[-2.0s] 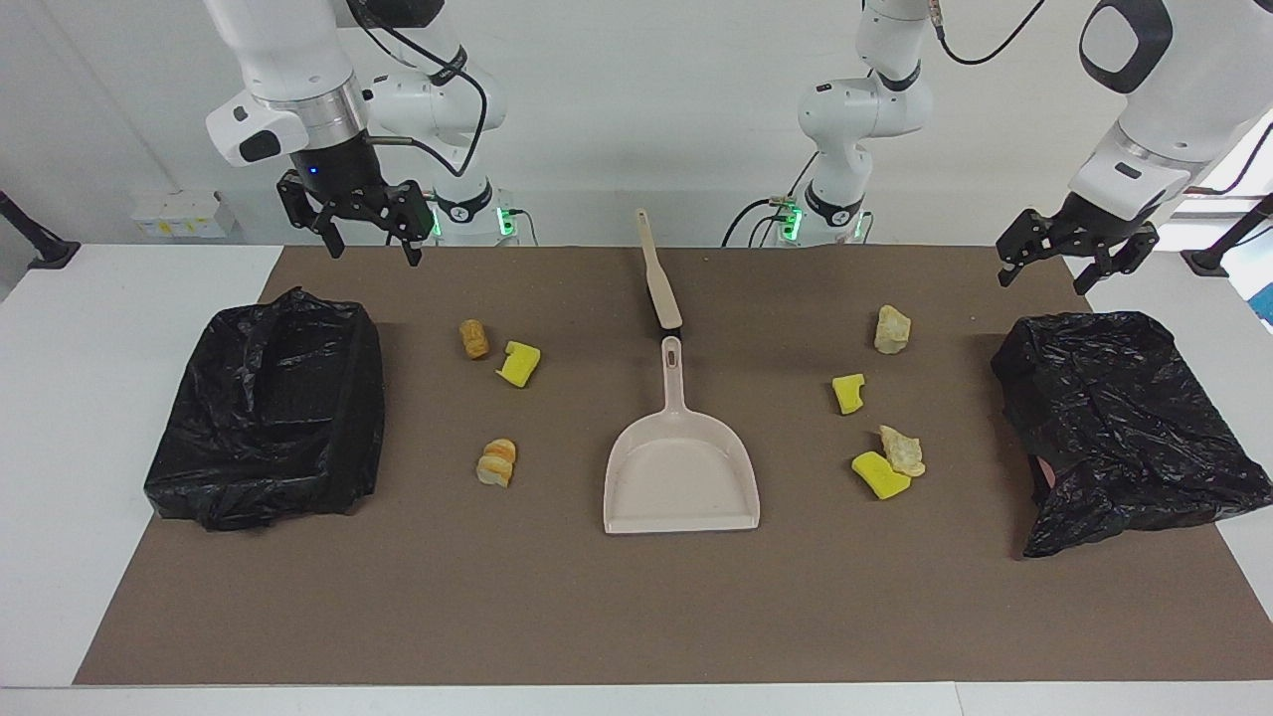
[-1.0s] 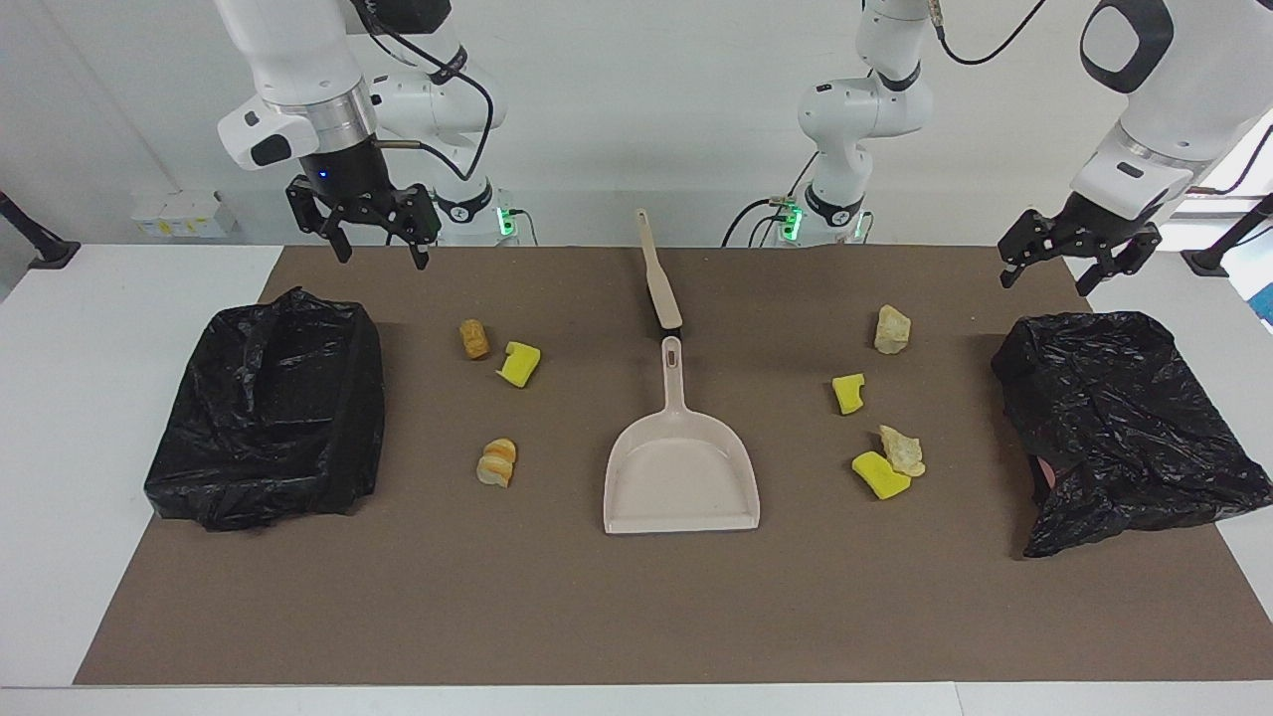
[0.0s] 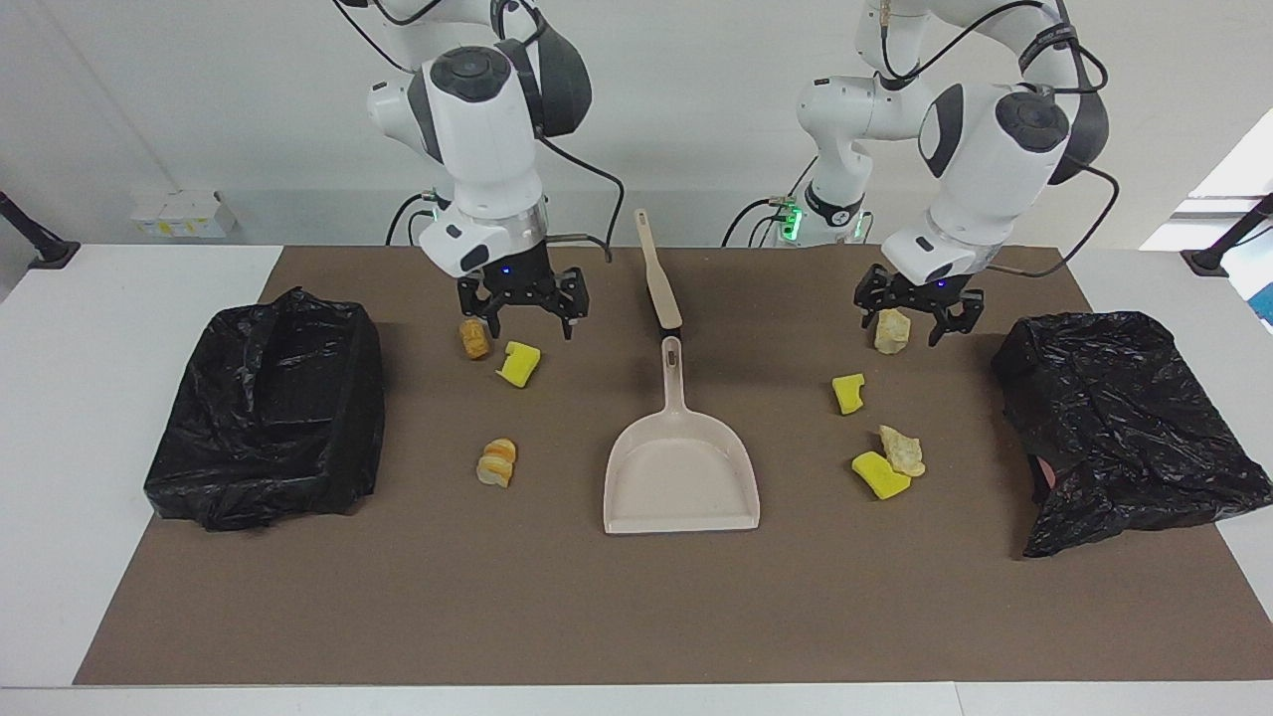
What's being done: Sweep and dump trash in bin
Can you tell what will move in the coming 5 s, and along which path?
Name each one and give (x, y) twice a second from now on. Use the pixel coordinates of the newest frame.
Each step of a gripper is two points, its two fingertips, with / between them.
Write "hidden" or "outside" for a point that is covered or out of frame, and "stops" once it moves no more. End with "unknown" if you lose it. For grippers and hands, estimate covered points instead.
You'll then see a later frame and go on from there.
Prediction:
beige dustpan: (680, 459) (680, 459) (680, 459) (680, 459) (681, 459) (686, 459) (705, 457) (694, 454) (667, 444) (664, 436) (670, 428)
robot's left gripper: (870, 324)/(932, 340) (792, 335)/(843, 355) (762, 310)/(808, 330) (737, 275)/(779, 296) (692, 244)/(734, 260) (668, 237)/(713, 246) (631, 245)/(677, 252) (630, 250)/(670, 255) (628, 245)/(664, 249) (634, 246)/(661, 248) (646, 245)/(659, 246)
robot's right gripper: (499, 334)/(565, 335) (594, 368)/(655, 369) (634, 395)/(690, 394) (640, 403)/(688, 403) (652, 402)/(688, 400) (664, 400)/(682, 399) (657, 404)/(673, 396) (626, 425)/(635, 412) (608, 415)/(615, 401) (612, 413)/(615, 397) (618, 408)/(620, 393)

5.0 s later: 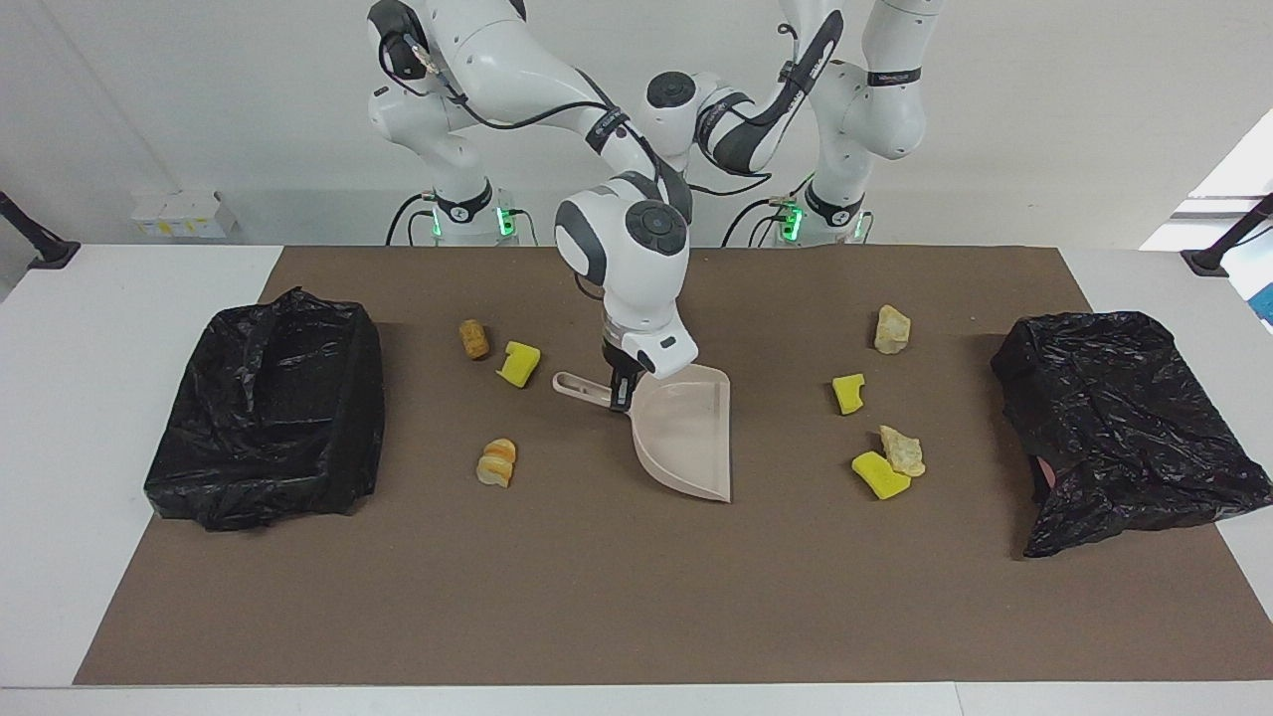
beige hand brush with black bristles: hidden (744, 298) (800, 320) (859, 324) (892, 303) (903, 290) (875, 330) (826, 375) (770, 376) (726, 360) (782, 374)
pale bread piece with golden crust: (891, 330) (891, 330) (891, 330) (891, 330) (891, 330) (891, 330) (868, 370) (811, 412) (751, 420) (692, 416) (669, 413)
small yellow sponge piece: (849, 392) (849, 392) (849, 392) (849, 392) (849, 392) (849, 392) (834, 411) (788, 447) (756, 460) (735, 434) (726, 418)
robot's left gripper: (648, 244)/(661, 244) (695, 239)/(708, 237) (769, 280)/(783, 277) (829, 289)/(842, 283) (860, 263)/(871, 254) (855, 257)/(865, 248) (828, 307)/(839, 299) (795, 336)/(808, 332) (746, 329)/(760, 329) (692, 305)/(706, 307) (772, 328)/(787, 328)

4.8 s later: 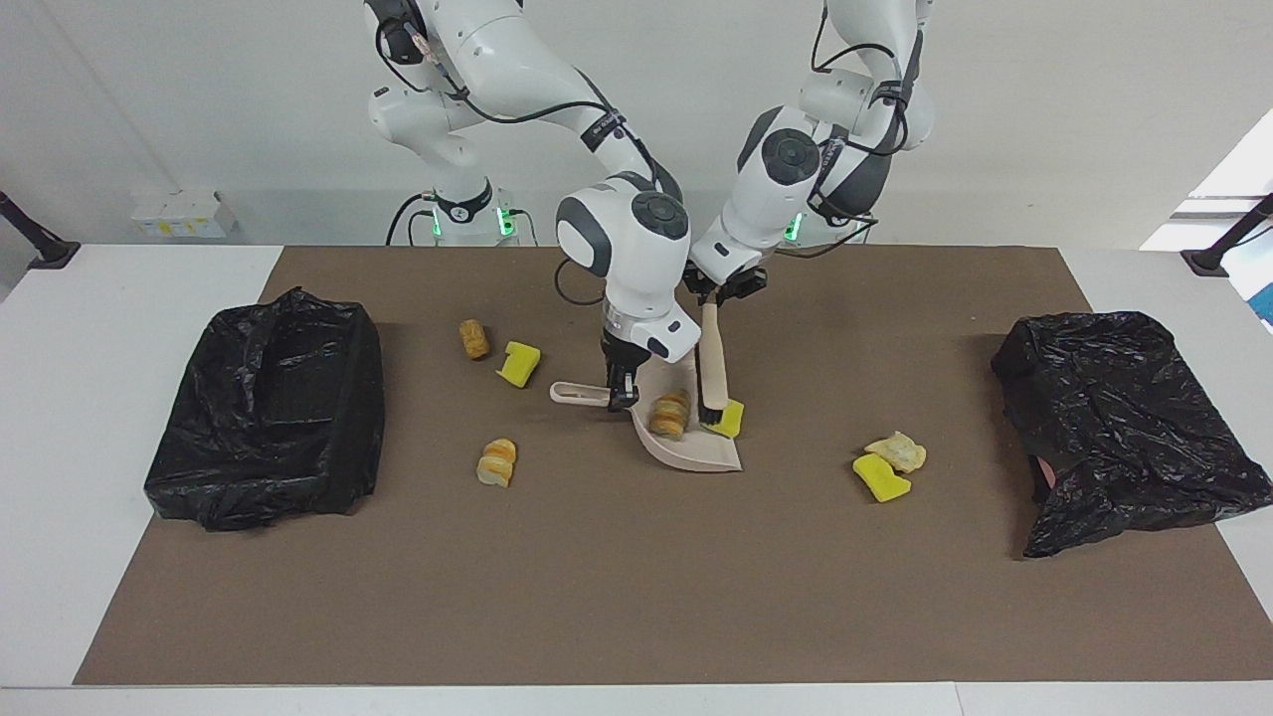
beige dustpan: (672, 408) (672, 408) (672, 408) (672, 408) (671, 409) (667, 411) (660, 416) (644, 421) (475, 409) (325, 395) (262, 373)
beige hand brush with black bristles: (712, 354) (857, 396) (943, 433) (903, 436) (810, 411) (741, 384) (789, 398) (811, 392) (749, 350) (698, 315) (698, 309)
pale bread piece with golden crust: (668, 414) (670, 412) (670, 412) (670, 412) (661, 410) (652, 410) (648, 420) (634, 423) (463, 410) (311, 395) (248, 371)
small yellow sponge piece: (726, 418) (726, 418) (726, 418) (726, 418) (703, 410) (667, 391) (652, 384) (638, 387) (475, 371) (329, 354) (269, 334)
flat pale bread piece: (897, 452) (897, 452) (897, 452) (858, 449) (772, 427) (690, 395) (676, 390) (665, 391) (505, 377) (363, 362) (302, 344)
large yellow sponge piece: (879, 475) (879, 475) (879, 475) (851, 480) (770, 460) (689, 434) (676, 444) (662, 449) (481, 439) (320, 427) (255, 403)
robot's left gripper: (720, 309)/(734, 310) (841, 346)/(856, 345) (936, 375)/(952, 374) (871, 381)/(886, 383) (773, 345)/(787, 348) (710, 325)/(724, 327) (777, 349)/(791, 349) (784, 336)/(798, 334) (726, 299)/(740, 297) (679, 270)/(692, 270) (671, 273)/(699, 269)
robot's right gripper: (614, 410)/(612, 396) (614, 410)/(612, 396) (614, 410)/(612, 396) (614, 410)/(612, 396) (612, 411)/(610, 396) (612, 412)/(609, 397) (601, 417)/(600, 402) (540, 419)/(544, 403) (382, 409)/(391, 392) (219, 372)/(232, 355) (154, 336)/(166, 319)

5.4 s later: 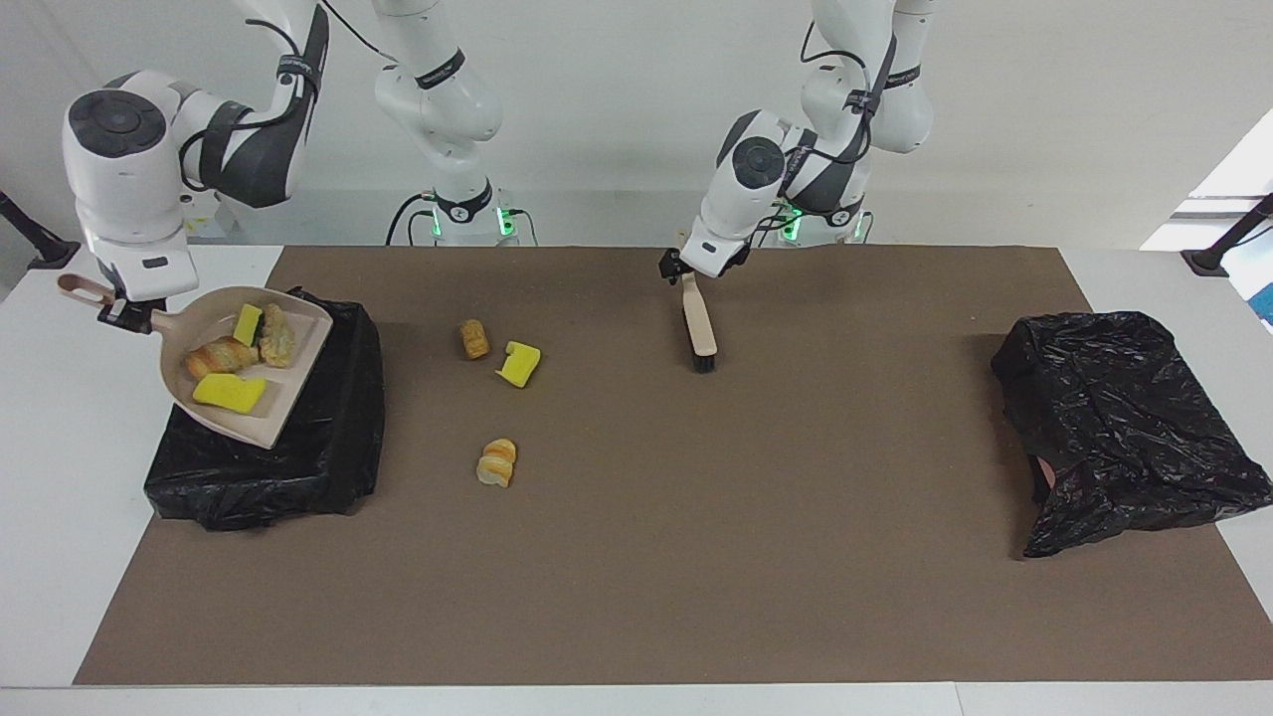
beige dustpan: (233, 360) (215, 344) (200, 333) (297, 381) (448, 450) (580, 482) (687, 473) (709, 468) stops
pale bread piece with golden crust: (219, 358) (290, 388) (306, 406) hidden (306, 406) stops
small yellow sponge piece: (249, 324) (298, 348) (294, 370) hidden (294, 370) stops
flat pale bread piece: (276, 336) (336, 350) (332, 350) hidden (332, 350) stops
large yellow sponge piece: (231, 392) (296, 430) (288, 452) stops
robot's left gripper: (700, 302)/(742, 289) (794, 338)/(839, 325) (898, 349)/(953, 344) (963, 326)/(1023, 319) (982, 290)/(1048, 284) (981, 289)/(1048, 286) stops
robot's right gripper: (136, 322)/(148, 306) (128, 302)/(138, 286) (117, 287)/(127, 271) (205, 327)/(220, 314) (385, 385)/(405, 376) (554, 409)/(574, 407) (674, 411)/(693, 411) (702, 405)/(720, 406) (701, 401)/(725, 401) (686, 352)/(743, 353) (679, 288)/(734, 286)

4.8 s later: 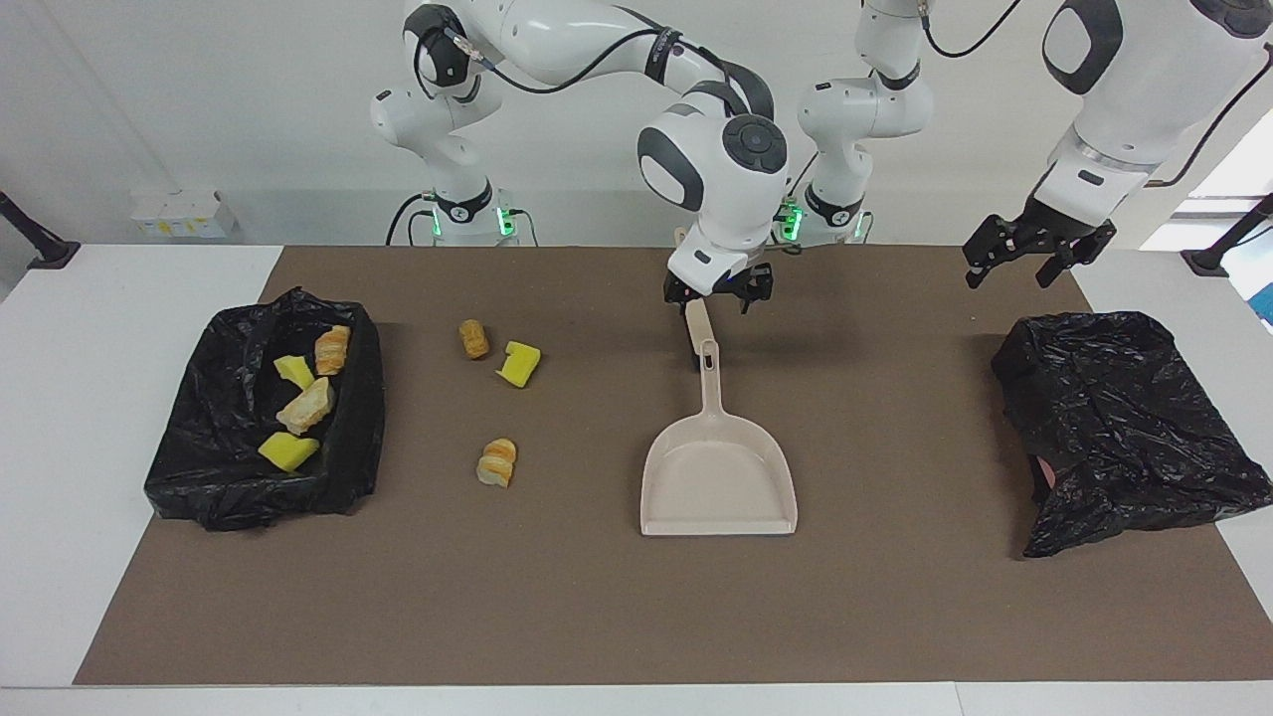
beige hand brush with black bristles: (696, 306) (696, 306) (696, 306) (696, 306) (682, 299) (590, 292) (509, 297) (461, 298) (463, 295) (496, 317) (527, 338)
small brown pastry piece: (473, 338) (473, 338) (473, 338) (473, 338) (473, 338) (473, 338) (473, 338) (473, 338) (475, 339) (509, 361) (541, 382)
notched yellow sponge piece: (519, 362) (519, 362) (519, 362) (519, 362) (519, 362) (519, 362) (519, 362) (519, 362) (520, 362) (544, 371) (567, 380)
robot's left gripper: (975, 283)/(1040, 281) (975, 283)/(1040, 281) (975, 283)/(1040, 281) (975, 283)/(1040, 281) (975, 282)/(1040, 280) (915, 298)/(983, 302) (806, 348)/(869, 354) (716, 390)/(773, 396) (684, 378)/(736, 385) (692, 379)/(719, 382) (733, 366)/(753, 372)
robot's right gripper: (684, 311)/(740, 310) (679, 277)/(729, 273) (657, 262)/(703, 259) (674, 263)/(706, 261) (675, 255)/(688, 254) (599, 233)/(613, 235) (513, 246)/(526, 252) (476, 245)/(488, 252) (490, 243)/(503, 248) (526, 271)/(538, 275) (549, 278)/(562, 282)

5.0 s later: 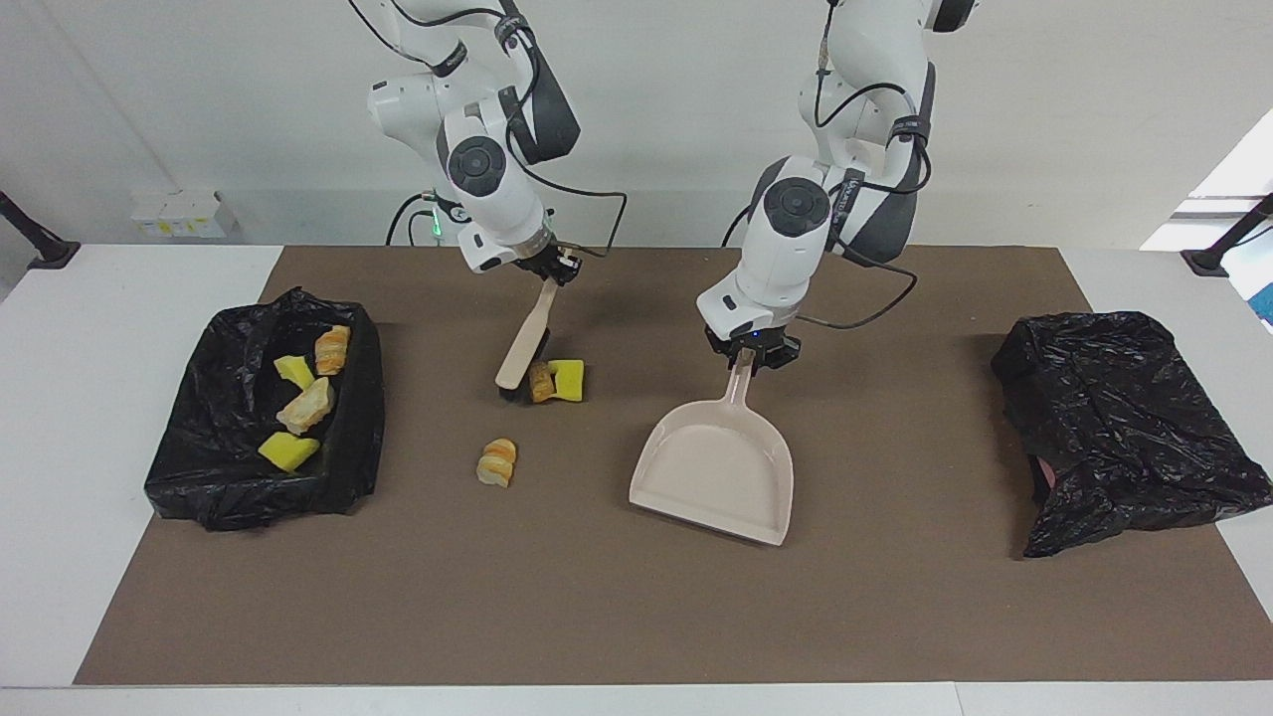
beige dustpan: (718, 461) (694, 425) (683, 406) (673, 389) (666, 378) (664, 384) (672, 400) (668, 404) (670, 412) (673, 410) (681, 408)
beige hand brush with black bristles: (527, 338) (527, 335) (527, 334) (518, 341) (558, 339) (581, 332) (534, 355) (493, 398) (495, 457) (542, 437) (574, 376)
small brown pastry piece: (541, 382) (542, 383) (543, 384) (541, 384) (586, 377) (635, 372) (635, 390) (642, 388) (639, 404) (643, 402) (692, 402)
notched yellow sponge piece: (567, 380) (568, 380) (569, 380) (569, 380) (612, 382) (659, 393) (682, 412) (682, 416) (686, 424) (690, 422) (696, 433)
striped croissant piece: (497, 463) (497, 463) (497, 463) (497, 463) (497, 463) (497, 463) (497, 463) (498, 463) (519, 451) (567, 426) (658, 384)
robot's left gripper: (730, 368)/(750, 373) (750, 346)/(764, 358) (765, 357)/(773, 373) (747, 344)/(752, 359) (742, 340)/(746, 354) (737, 347)/(742, 361) (751, 359)/(758, 374) stops
robot's right gripper: (549, 279)/(562, 282) (539, 274)/(553, 276) (523, 278)/(537, 278) (494, 288)/(508, 287) (548, 291)/(561, 289) (575, 277)/(589, 273) (515, 299)/(530, 297) (432, 387)/(449, 385) (479, 394)/(494, 391) (591, 347)/(605, 343) (563, 316)/(579, 313)

